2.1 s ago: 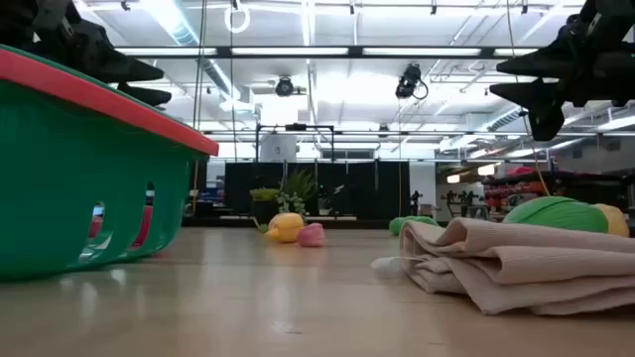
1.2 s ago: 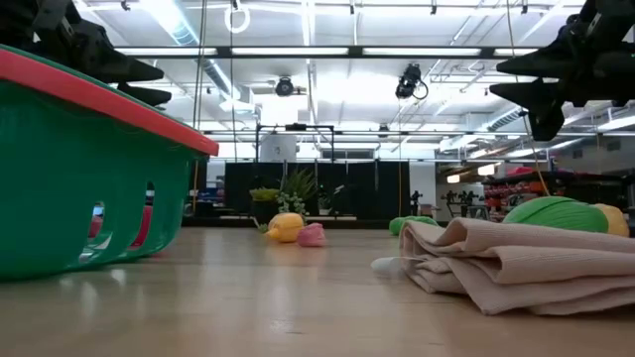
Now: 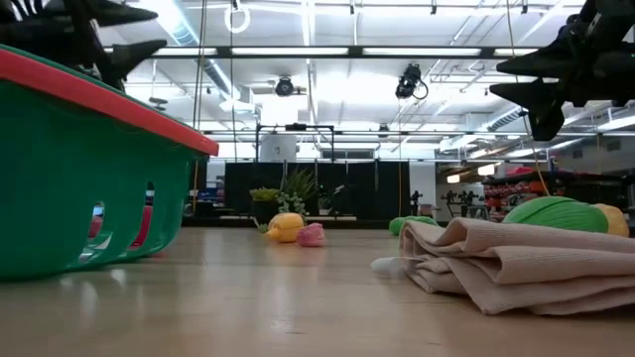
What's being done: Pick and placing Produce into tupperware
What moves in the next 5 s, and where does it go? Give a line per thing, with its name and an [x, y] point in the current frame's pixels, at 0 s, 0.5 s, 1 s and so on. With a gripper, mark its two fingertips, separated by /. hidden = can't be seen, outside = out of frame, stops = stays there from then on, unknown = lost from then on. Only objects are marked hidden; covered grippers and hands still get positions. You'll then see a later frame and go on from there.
robot's left gripper: [169, 43]/[162, 18] [164, 36]/[158, 14] outside [111, 57]/[124, 46] [76, 153]/[97, 152] [76, 202]/[101, 199] [72, 226]/[96, 223] [87, 224]/[110, 221] [89, 224]/[107, 221] [94, 223]/[102, 222] [122, 204]/[123, 204]
robot's right gripper: [495, 70]/[488, 90] [495, 69]/[488, 89] [489, 67]/[487, 90] [488, 70]/[487, 93] [487, 77]/[487, 100] stops

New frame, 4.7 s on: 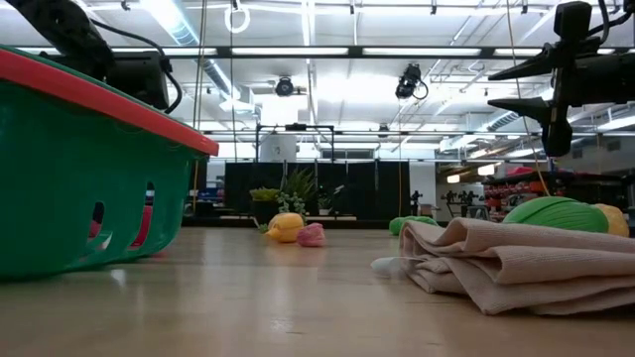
green basket with red rim: [95, 165] [95, 165] [95, 165] [95, 165] [97, 150] [78, 158] [73, 158] [82, 169] stops
dusky pink toy produce: [95, 229] hidden [109, 40] hidden hidden [29, 227] [16, 231] [73, 237] stops
robot's left gripper: [96, 223]/[100, 222] [144, 160]/[146, 160] [146, 43]/[146, 41] [57, 113]/[55, 111] [70, 209]/[65, 207] [67, 221]/[56, 219] [29, 215]/outside [102, 131]/[96, 105] [139, 26]/outside [204, 33]/[208, 23] [217, 64]/[225, 55]
robot's right gripper: [487, 80]/[487, 103] [487, 80]/[487, 103] [487, 81]/[487, 104] [486, 85]/[487, 107] [485, 88]/[486, 110] [484, 90]/[486, 112] [484, 94]/[486, 116] [484, 95]/[486, 117] [485, 80]/[485, 102] outside outside/[393, 15]

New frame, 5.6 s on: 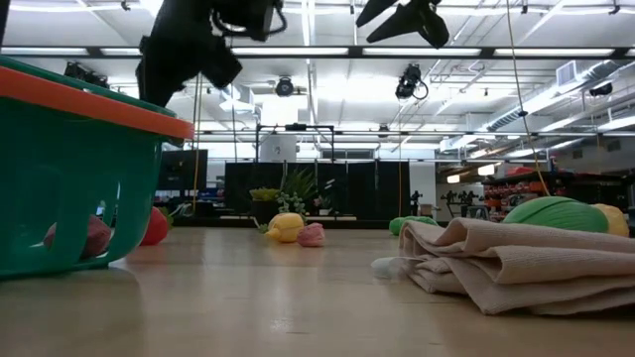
robot's left gripper: [147, 126]/[150, 123] [93, 117]/[92, 111] [30, 133]/[38, 127] [39, 164]/[47, 158] [29, 164]/[39, 159] [28, 165]/[41, 162] [13, 166]/[33, 165] [3, 181]/[25, 183] [14, 189]/[35, 192] [9, 194]/[30, 198] [22, 204]/[31, 206]
robot's right gripper: [357, 27]/[367, 42] [359, 31]/[370, 45] [362, 42]/[372, 54] stops

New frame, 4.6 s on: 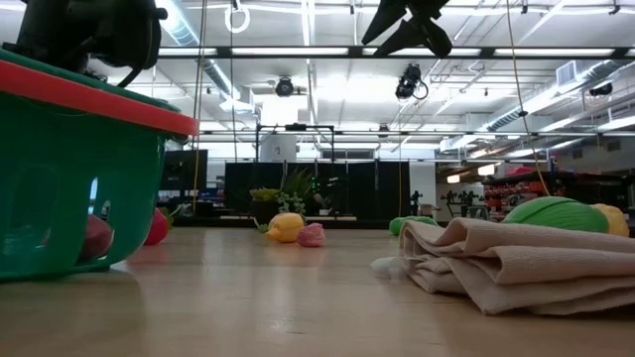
red toy radish: hidden hidden hidden hidden hidden [133, 77] hidden [5, 196] [4, 220] [10, 233] [11, 234]
robot's left gripper: [11, 195]/[32, 199] [24, 204]/[29, 205] [25, 204]/[26, 205] [41, 200]/[41, 200] [120, 133]/[120, 133] [145, 61]/[145, 61] [24, 57]/[24, 56] [28, 161]/[27, 161] [16, 167]/outside [118, 74]/[112, 66] [224, 120]/[238, 117]

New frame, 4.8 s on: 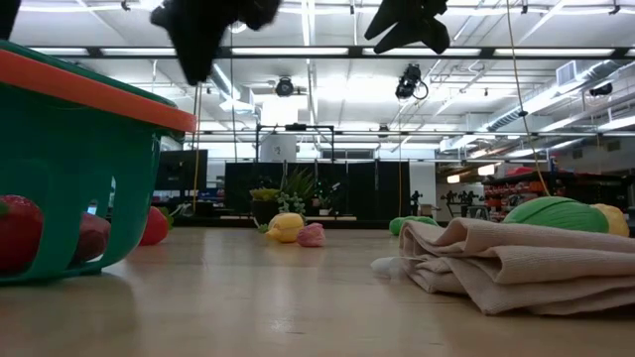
red toy radish: [146, 226] [146, 226] [146, 226] [146, 226] [146, 226] [146, 226] [146, 226] [146, 226] [145, 226] [145, 226] [165, 204]
robot's left gripper: [197, 90]/[206, 88] [205, 140]/[219, 138] [185, 184]/[199, 184] [172, 202]/[188, 204] [180, 204]/[196, 206] [174, 203]/[191, 205] [179, 203]/[196, 206] [164, 217]/[182, 221] [182, 221]/[197, 222] [174, 220]/[188, 221] [193, 206]/[194, 206]
robot's right gripper: [365, 40]/[374, 53] [391, 71]/[398, 79] [393, 77]/[401, 85] [393, 77]/[401, 84] [393, 77]/[401, 84] [390, 75]/[398, 83] [390, 75]/[398, 82] [389, 74]/[397, 82] [386, 72]/[394, 80] stops

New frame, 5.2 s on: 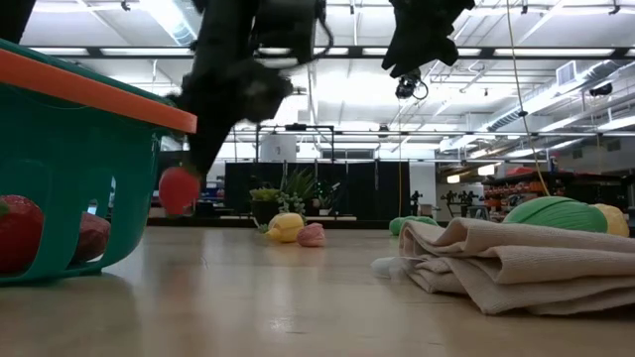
robot's left gripper: [203, 170]/[204, 170] [210, 29]/[210, 28] outside outside outside [1, 118]/[38, 119] [191, 106]/[207, 99] [262, 120]/[279, 111] stops
robot's right gripper: [383, 69]/[391, 77] [383, 69]/[391, 77] [383, 70]/[391, 78] [383, 70]/[391, 78] [383, 70]/[391, 78] [383, 71]/[390, 78] [390, 69]/[397, 80] [407, 144]/[412, 150] [405, 203]/[416, 205] [403, 203]/[418, 204] [398, 203]/[414, 203]

